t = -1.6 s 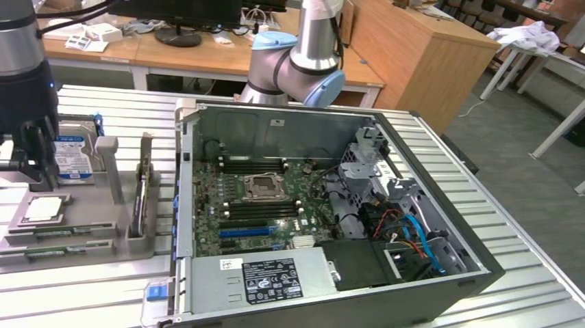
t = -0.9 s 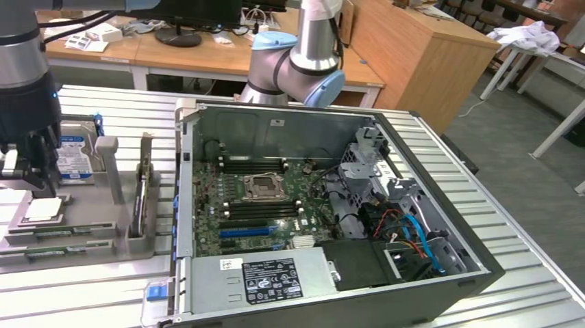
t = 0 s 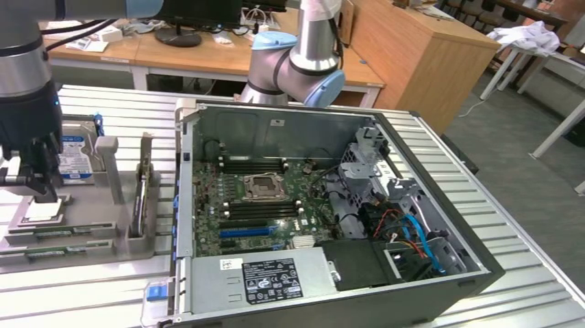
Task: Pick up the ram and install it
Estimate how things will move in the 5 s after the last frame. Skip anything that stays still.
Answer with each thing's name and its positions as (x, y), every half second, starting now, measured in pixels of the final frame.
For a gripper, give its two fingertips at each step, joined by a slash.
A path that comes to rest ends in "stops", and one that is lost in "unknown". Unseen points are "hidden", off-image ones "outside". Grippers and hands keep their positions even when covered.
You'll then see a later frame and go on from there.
black two-finger gripper: (46, 202)/(53, 189) (47, 205)/(54, 191) (48, 207)/(55, 193) (49, 210)/(57, 196) (51, 212)/(58, 199) (52, 215)/(58, 201) (53, 217)/(59, 203) (53, 219)/(59, 205) (52, 220)/(59, 207) (51, 224)/(57, 211) (48, 230)/(55, 216)

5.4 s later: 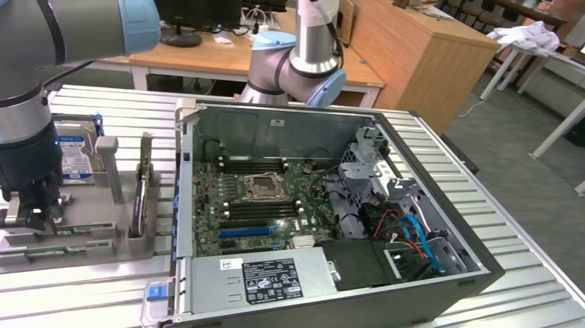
black two-finger gripper: (47, 234)/(54, 220) (46, 237)/(53, 223) (46, 238)/(53, 224) (47, 241)/(54, 227) (49, 243)/(56, 230) (50, 246)/(57, 232) (51, 249)/(58, 234) (52, 251)/(59, 236) (53, 253)/(61, 238) stops

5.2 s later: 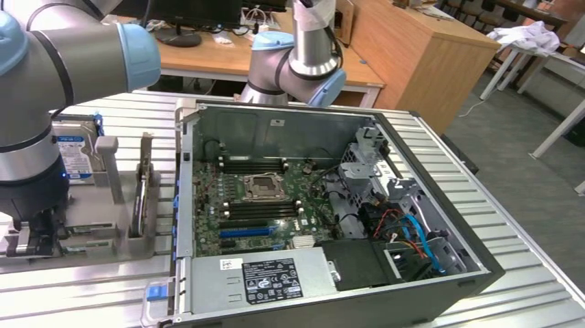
black two-finger gripper: (56, 256)/(62, 241) (62, 255)/(68, 241) (67, 255)/(73, 241) (68, 255)/(73, 241) (68, 256)/(73, 241) (68, 256)/(73, 241) (68, 255)/(73, 242) stops

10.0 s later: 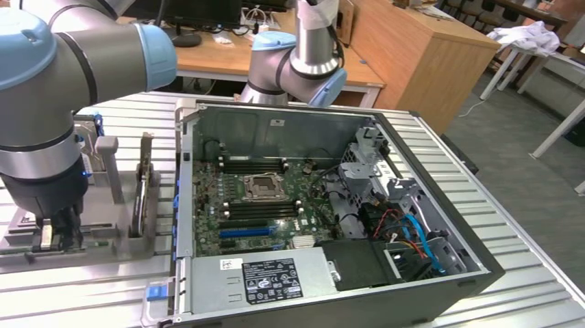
green RAM stick: (53, 248) (51, 242) (48, 236) (46, 230) (44, 223) (40, 215) (38, 207) (35, 200) (33, 193) (31, 187) (29, 181)
black two-finger gripper: (70, 247)/(71, 243) (68, 241)/(69, 237) (65, 234)/(66, 231) (62, 228)/(64, 224) (59, 221)/(61, 217) (56, 213)/(58, 210) (53, 206)/(55, 202) (50, 199)/(52, 195) (48, 191)/(49, 188) (45, 185)/(47, 182) (42, 179)/(44, 175)

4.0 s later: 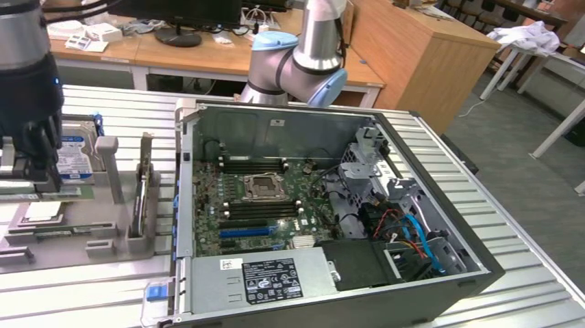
green RAM stick: (33, 193) (31, 187) (29, 181) (26, 175) (24, 168) (21, 162) (19, 154) (18, 150) (18, 149) stops
black two-finger gripper: (48, 191)/(49, 188) (45, 185)/(47, 182) (42, 179)/(44, 175) (39, 173)/(41, 169) (36, 166)/(38, 162) (33, 159)/(35, 155) (30, 151)/(32, 148) (29, 148)/(31, 144) (30, 146)/(31, 143) stops

